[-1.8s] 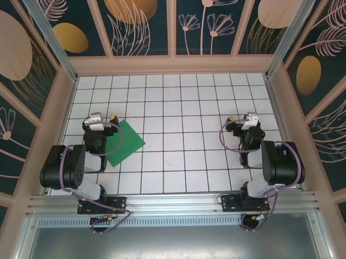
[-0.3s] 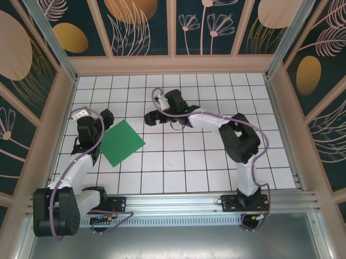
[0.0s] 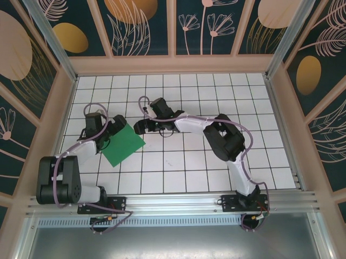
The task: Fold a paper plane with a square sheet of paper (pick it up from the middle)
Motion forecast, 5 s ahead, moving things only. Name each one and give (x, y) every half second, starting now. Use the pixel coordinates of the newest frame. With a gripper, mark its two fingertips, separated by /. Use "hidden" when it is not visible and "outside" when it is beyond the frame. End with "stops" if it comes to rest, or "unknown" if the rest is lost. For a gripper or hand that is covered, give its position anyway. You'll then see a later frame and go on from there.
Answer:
green paper sheet: (119, 142) (124, 141) (143, 139) (169, 137) (172, 137) stops
robot's left gripper: (110, 130)/(122, 120) (117, 140)/(130, 131) (138, 136)/(152, 130) (170, 134)/(184, 129) (128, 128)/(143, 119) (121, 133)/(136, 124) (120, 134)/(134, 124) (120, 134)/(135, 125) (121, 134)/(136, 125) stops
robot's right gripper: (136, 130)/(150, 126) (159, 116)/(175, 117) (188, 118)/(203, 122) (204, 123)/(219, 130) (170, 129)/(183, 126) (163, 136)/(178, 130) (164, 137)/(178, 131) (164, 137)/(176, 132) (163, 140)/(179, 133) (164, 140)/(178, 134) (167, 136)/(175, 133)

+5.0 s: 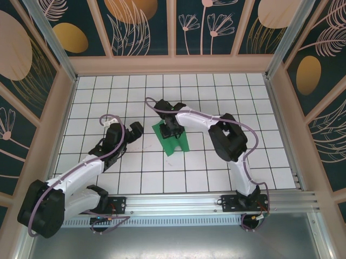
green paper sheet: (172, 136) (174, 126) (187, 137) (189, 137) (194, 139) stops
robot's left gripper: (123, 134)/(138, 126) (128, 133)/(143, 125) (146, 130)/(158, 124) (161, 132)/(170, 128) (170, 132)/(178, 129) (182, 131)/(187, 129) (181, 131)/(186, 129) (181, 133)/(186, 131) stops
robot's right gripper: (167, 136)/(175, 133) (172, 123)/(179, 124) (186, 134)/(193, 137) (189, 133)/(198, 137) (195, 137)/(207, 141) (199, 138)/(211, 142) (198, 139)/(211, 143) (198, 138)/(210, 142) stops

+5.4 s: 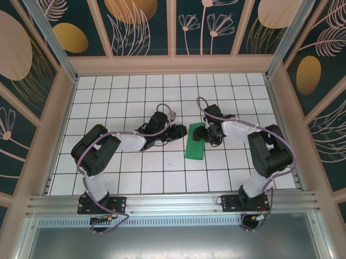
robot's left gripper: (184, 133)/(188, 132) (185, 133)/(189, 132) (187, 134)/(189, 132) (186, 133)/(188, 132) (186, 134)/(188, 133) (189, 136)/(189, 136) stops
robot's right gripper: (196, 139)/(208, 141) (197, 139)/(208, 141) (197, 140)/(208, 141) (197, 140)/(208, 141) (197, 140)/(208, 141) (197, 140)/(208, 141) (197, 140)/(208, 141) (196, 139)/(208, 141) (198, 131)/(202, 133) (199, 140)/(202, 141) (200, 142)/(203, 143)

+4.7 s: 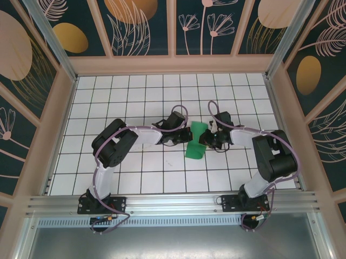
robot's right gripper: (200, 142)/(203, 144) (199, 139)/(202, 140) (200, 149)/(203, 150) (199, 151)/(202, 153) (200, 151)/(203, 153) (200, 157)/(203, 159) (199, 145)/(202, 146) (199, 141)/(202, 143) (201, 136)/(204, 138) (202, 133)/(205, 135) (202, 132)/(205, 134)

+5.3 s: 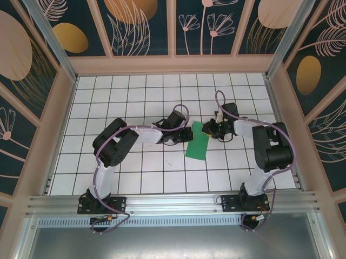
robot's right gripper: (202, 131)/(205, 133) (204, 129)/(207, 130) (205, 121)/(208, 123) (205, 125)/(208, 127) (206, 121)/(209, 123) (206, 124)/(209, 126) (205, 125)/(208, 127) (206, 129)/(209, 131) (206, 129)/(209, 131) (205, 128)/(208, 130) (205, 126)/(208, 128)

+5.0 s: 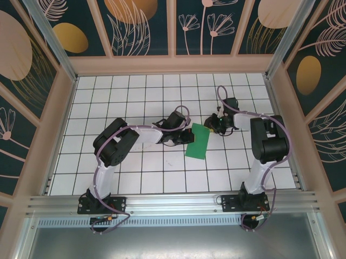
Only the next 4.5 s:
robot's right gripper: (205, 126)/(208, 128) (205, 124)/(208, 126) (206, 125)/(209, 127) (207, 125)/(210, 127) (206, 125)/(210, 127) (205, 134)/(208, 136) (202, 142)/(206, 144) (199, 144)/(203, 146) (200, 150)/(203, 152) (198, 154)/(202, 156)

